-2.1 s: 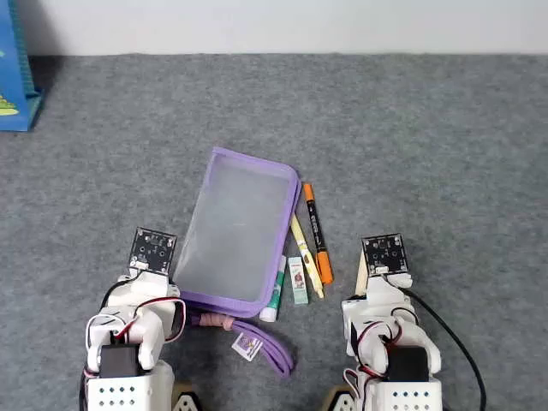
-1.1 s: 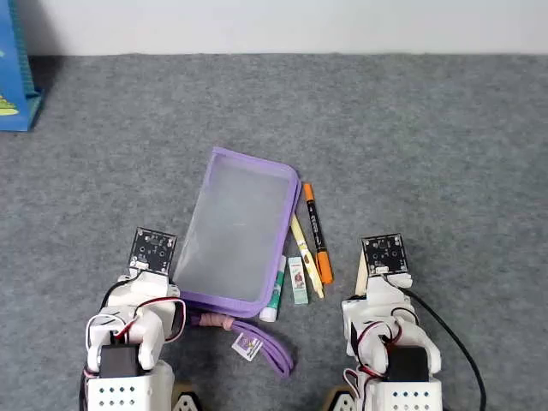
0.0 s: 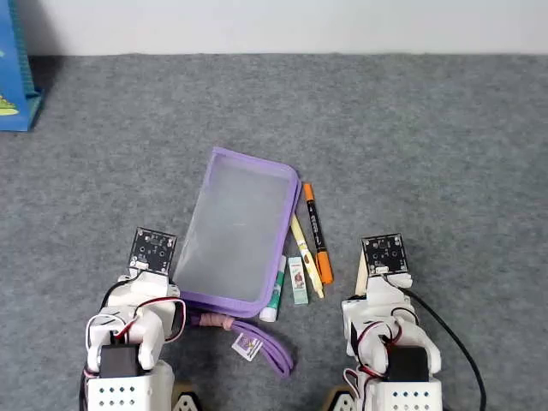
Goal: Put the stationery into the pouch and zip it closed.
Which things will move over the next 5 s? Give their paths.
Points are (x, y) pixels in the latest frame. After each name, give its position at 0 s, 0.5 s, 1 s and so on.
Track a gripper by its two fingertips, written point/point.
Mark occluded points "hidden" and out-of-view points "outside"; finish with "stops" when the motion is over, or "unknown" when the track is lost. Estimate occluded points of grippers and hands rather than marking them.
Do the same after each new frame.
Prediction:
right gripper: (369, 289)/(377, 288) (364, 289)/(372, 288) (353, 292)/(361, 290) (332, 301)/(338, 297) (305, 308)/(312, 298) (274, 329)/(287, 306) (259, 339)/(274, 314) (256, 336)/(266, 319) (252, 332)/(257, 324) (257, 332)/(262, 325) (278, 318)/(283, 311)

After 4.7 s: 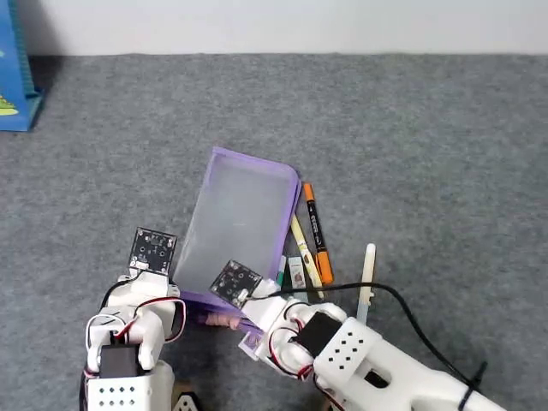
purple mesh zipper pouch: (237, 232) (247, 228) (259, 223) (272, 218) (271, 219) (271, 219) (271, 219) (270, 220) (269, 220) (269, 220) (278, 205)
green and white glue stick: (273, 288) (279, 285) (283, 283) stops
right gripper: (259, 331)/(265, 325) (294, 306)/(300, 300) (331, 288)/(337, 282) (360, 298)/(368, 291) (335, 305)/(346, 289) (310, 313)/(324, 287) (309, 314)/(326, 288) (309, 311)/(323, 291) (309, 302)/(317, 292) (310, 290)/(316, 283) (307, 268)/(313, 262)

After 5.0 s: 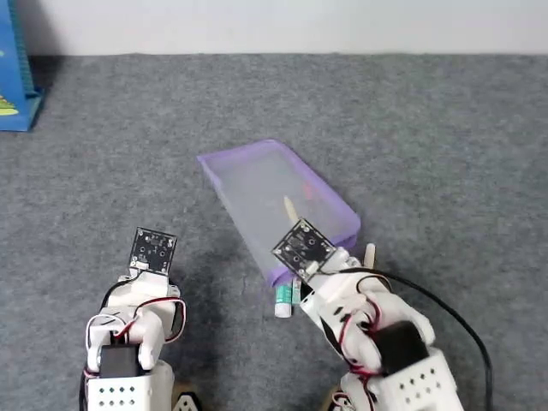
purple mesh zipper pouch: (278, 205) (278, 191) (272, 199) (271, 198) (261, 194) (256, 194) (253, 197) (250, 200) (249, 205) (248, 209) (241, 212)
left gripper: (159, 281)/(167, 283) (177, 250)/(206, 255) (199, 248)/(259, 271) (201, 234)/(261, 256) (198, 235)/(234, 247) (196, 236)/(208, 240) (187, 236)/(193, 238) (184, 235)/(193, 241) (185, 237)/(208, 249) (180, 238)/(215, 254) (171, 237)/(201, 253)
right gripper: (307, 268)/(313, 262) (294, 252)/(300, 246) (289, 259)/(295, 253) (283, 260)/(289, 254) (279, 265)/(285, 259) (277, 269)/(283, 263) (316, 253)/(323, 248) (324, 245)/(330, 240) (319, 253)/(326, 248) (321, 257)/(328, 251) (327, 253)/(334, 246)

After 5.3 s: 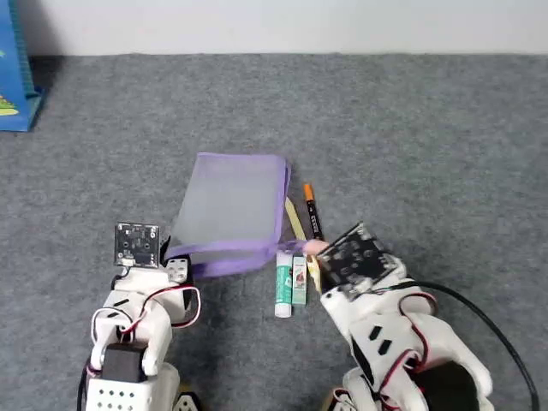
purple mesh zipper pouch: (230, 215) (220, 224) (235, 231) (208, 228) (201, 230) (193, 232) (187, 233) stops
orange and black marker: (317, 233) (317, 233) (317, 233) (317, 233) (316, 234) (315, 234) (313, 238) (313, 244) (303, 253) (290, 264) (290, 263)
left gripper: (170, 236)/(188, 254) (159, 235)/(174, 249) (164, 229)/(173, 244) (140, 219)/(151, 220) (132, 221)/(143, 221) (124, 222)/(135, 223) (119, 224)/(129, 224) stops
right gripper: (325, 255)/(333, 247) (347, 251)/(396, 223) (338, 229)/(377, 220) (330, 225)/(364, 215) (315, 225)/(347, 214) (300, 224)/(330, 212) (291, 223)/(313, 213) (290, 224)/(302, 218) (311, 211)/(321, 206) (342, 194)/(352, 189) (356, 198)/(366, 195)

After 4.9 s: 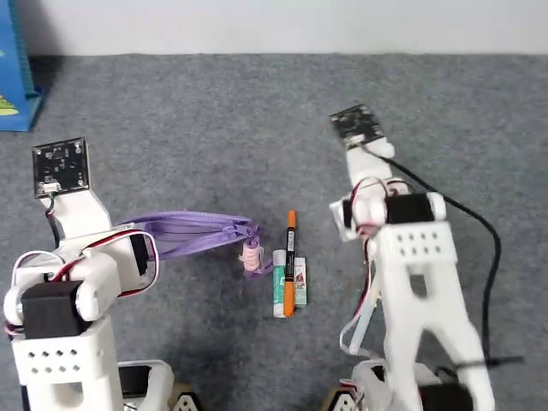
purple mesh zipper pouch: (185, 235) (186, 235) (187, 237) (189, 238) (190, 232) (189, 214) (189, 196) (193, 187) (200, 185) (201, 188) (202, 190)
yellow patterned pen: hidden (366, 227) (368, 229) (369, 230) (351, 219) (305, 190) (259, 160) (229, 144) (210, 138) hidden hidden
left gripper: (118, 225)/(128, 225) (119, 226)/(129, 226) (121, 227)/(132, 227) (124, 227)/(134, 227) (126, 219)/(136, 219) (127, 197)/(137, 197) (129, 175)/(138, 175) (133, 166)/(143, 166) (140, 166)/(149, 166) stops
right gripper: (355, 197)/(365, 193) (360, 204)/(370, 202) (357, 201)/(368, 198) (355, 198)/(366, 194) (337, 187)/(349, 182) (295, 164)/(311, 157) (253, 140)/(273, 132) (223, 129)/(243, 120) (202, 125)/(220, 116) (208, 139)/(255, 109) (302, 193)/(326, 188)

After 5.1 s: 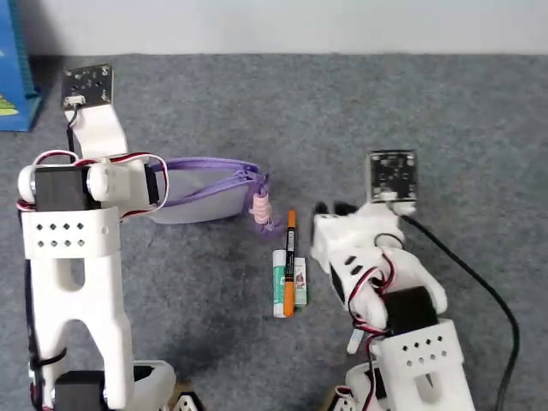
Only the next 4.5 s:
cream and pale blue pen: (371, 301) (371, 301) (371, 301) (371, 301) (367, 300) (361, 295) (355, 274) (319, 230) (278, 169) (216, 156)
right gripper: (320, 204)/(340, 204) (361, 249)/(389, 257) (367, 264)/(395, 272) (369, 260)/(397, 268) (368, 259)/(391, 265) (365, 249)/(378, 253) (356, 224)/(372, 224) (325, 187)/(346, 182) (297, 146)/(321, 131) (220, 121)/(241, 109)

